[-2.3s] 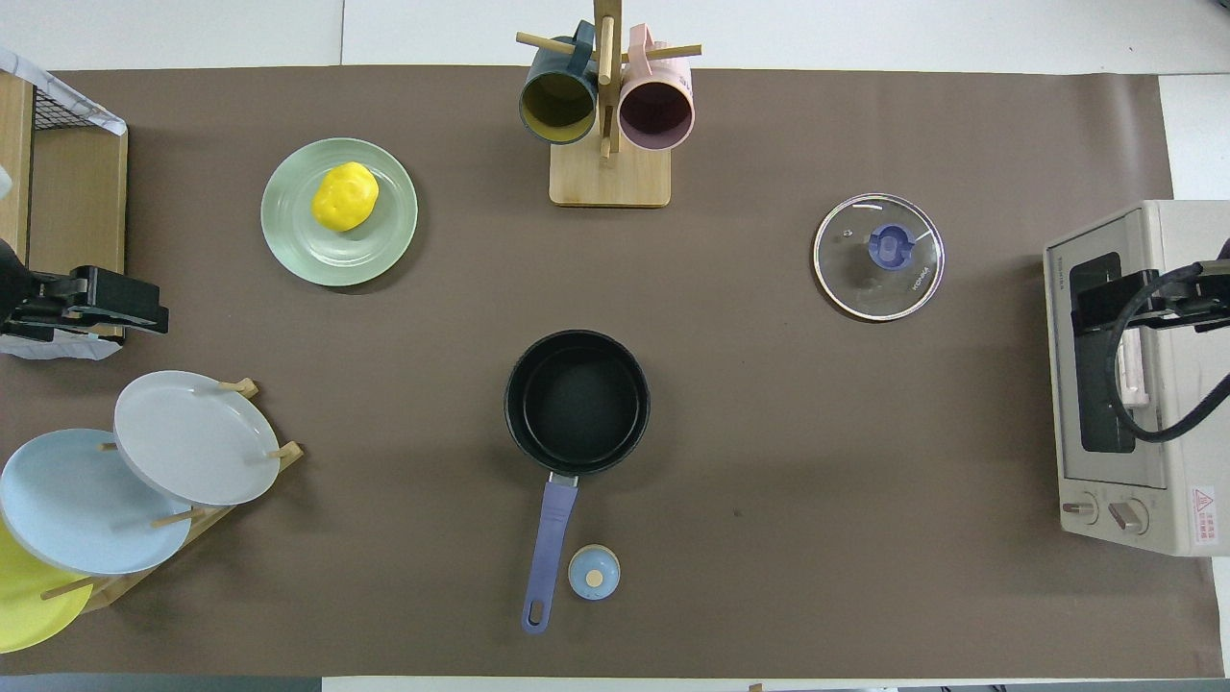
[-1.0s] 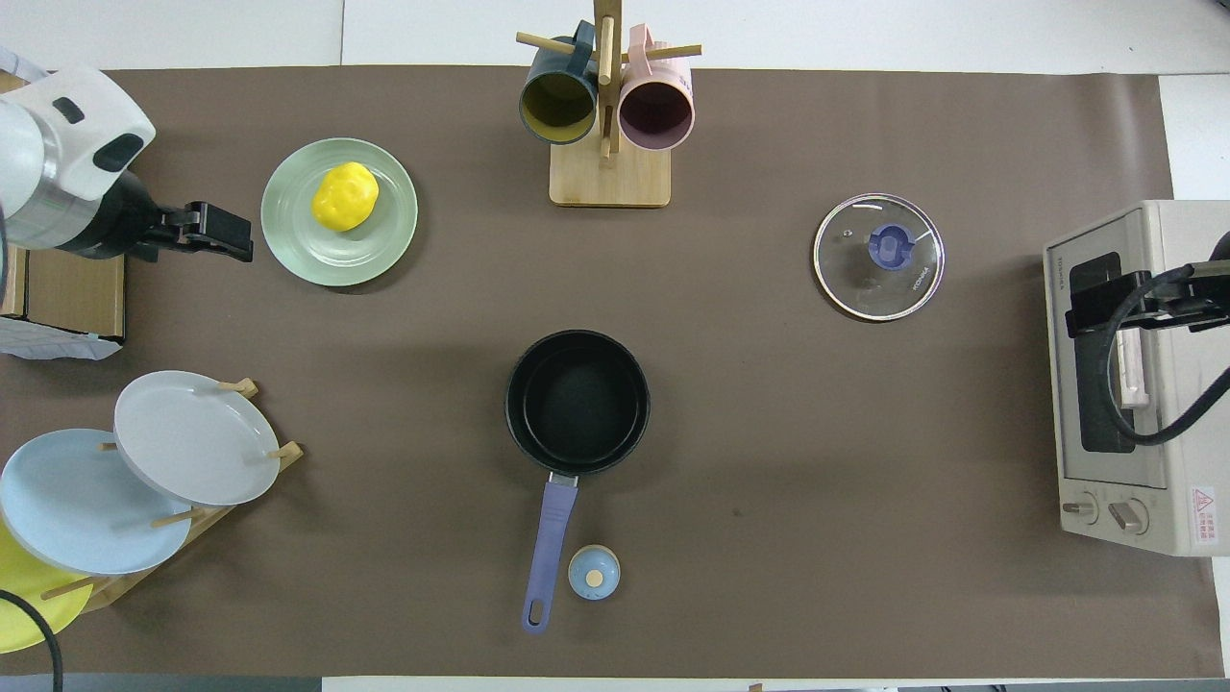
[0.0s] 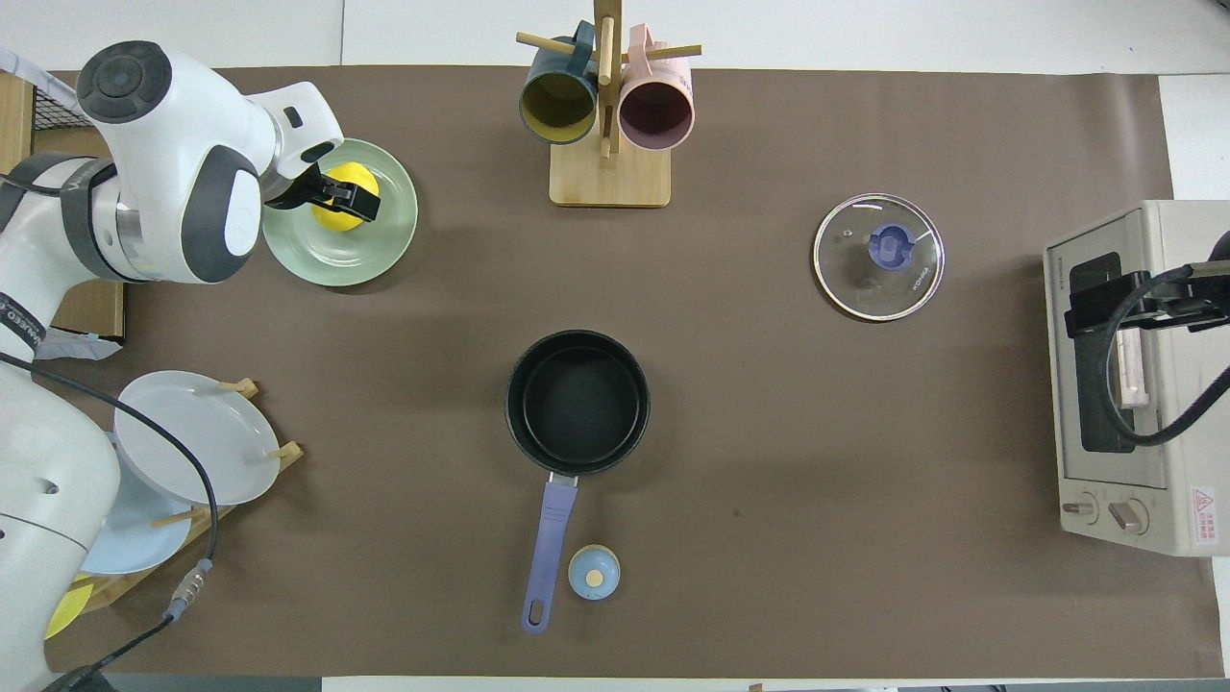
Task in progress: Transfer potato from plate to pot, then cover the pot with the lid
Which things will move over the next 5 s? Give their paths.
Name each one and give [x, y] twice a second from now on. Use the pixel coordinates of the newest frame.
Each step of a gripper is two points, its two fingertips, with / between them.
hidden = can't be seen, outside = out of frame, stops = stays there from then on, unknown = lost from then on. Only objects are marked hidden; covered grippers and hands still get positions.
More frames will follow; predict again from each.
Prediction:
yellow potato: [346, 196] [346, 196] [346, 196] [344, 196] [335, 182] [338, 228] [497, 354] [543, 381] [568, 399] [573, 409] [577, 415]
robot's left gripper: [366, 209]/[300, 192] [365, 195]/[300, 174] [376, 204]/[312, 182] [373, 205]/[318, 186] [365, 189]/[320, 180] [368, 214]/[310, 222] [534, 343]/[479, 354] [578, 378]/[527, 389] [596, 381]/[549, 391] [601, 399]/[554, 408] [606, 408]/[559, 417]
robot's right gripper: [1188, 319]/[1076, 324] [1097, 272]/[996, 283] [960, 260]/[882, 270] [934, 253]/[864, 272] [929, 240]/[864, 258] [920, 236]/[857, 255] [914, 234]/[856, 254] [908, 235]/[860, 253] [905, 235]/[863, 251] [918, 233]/[872, 252] [926, 249]/[877, 267]

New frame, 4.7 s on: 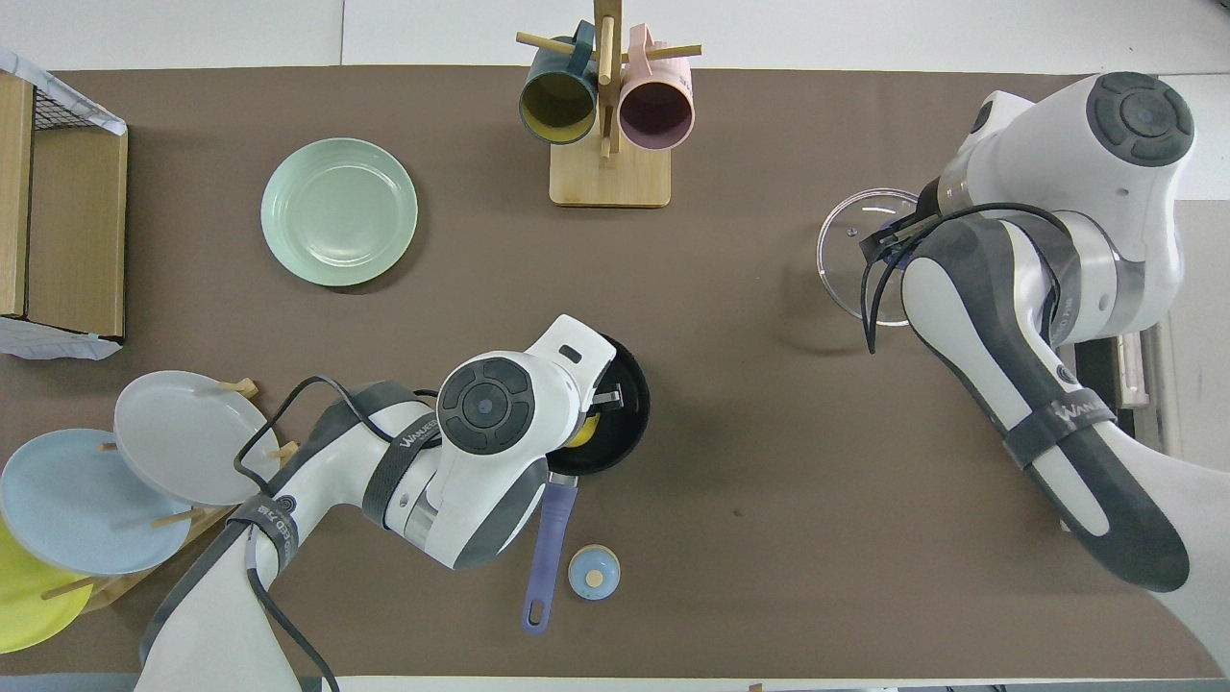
glass lid with blue knob: [886, 258] [895, 277] [889, 290] [861, 300] [728, 340] hidden hidden hidden hidden hidden hidden
robot's left gripper: [601, 401]/[555, 410] [610, 412]/[558, 420] [613, 401]/[544, 413] [513, 336]/[430, 353] [255, 307]/[157, 321] [150, 320]/[38, 326] [168, 325]/[58, 330] [171, 305]/[61, 309] [186, 315]/[77, 317] stops
robot's right gripper: [931, 241]/[884, 261] [931, 256]/[881, 273] [927, 264]/[875, 280] [900, 273]/[847, 286] [748, 330]/[690, 333] [611, 400]/[552, 399] [597, 391]/[541, 392] stops

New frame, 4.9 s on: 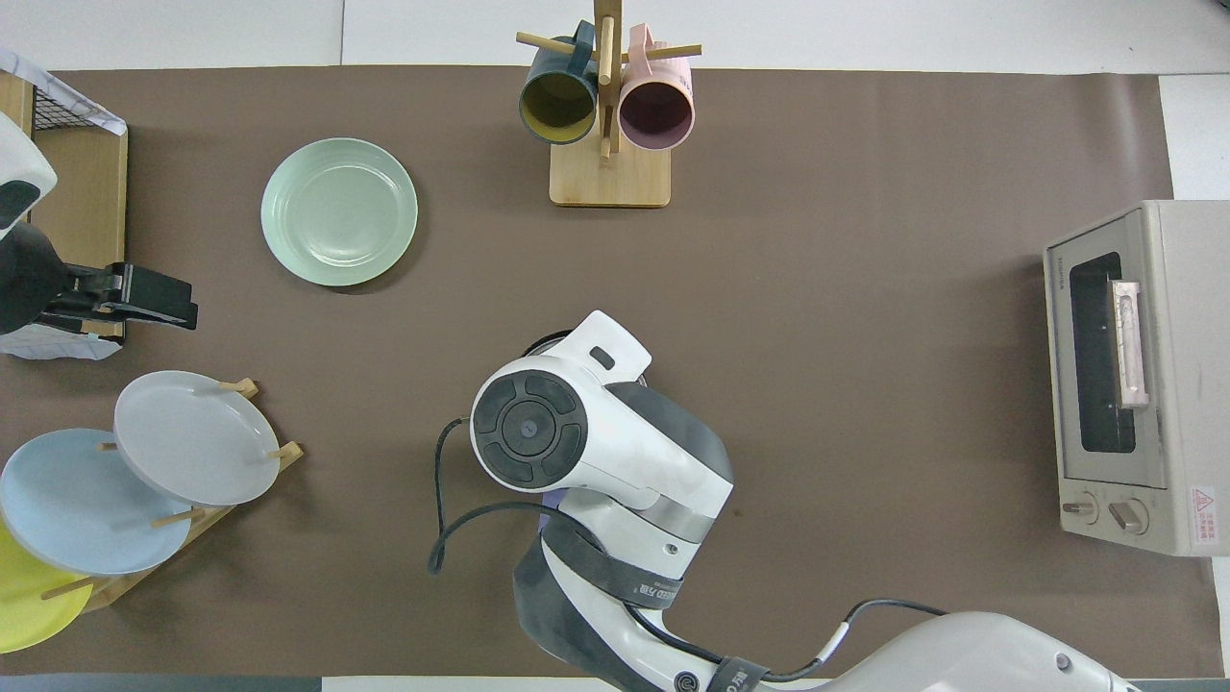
robot's right gripper: [599, 397]/[546, 400] [602, 392]/[549, 396] [599, 391]/[546, 395] [613, 384]/[539, 388] [702, 320]/[617, 330] [952, 273]/[852, 286] [1093, 303]/[982, 308] [1181, 317]/[1063, 318] [1176, 283]/[1062, 290] [1166, 287]/[1056, 293] [1184, 290]/[1077, 291]

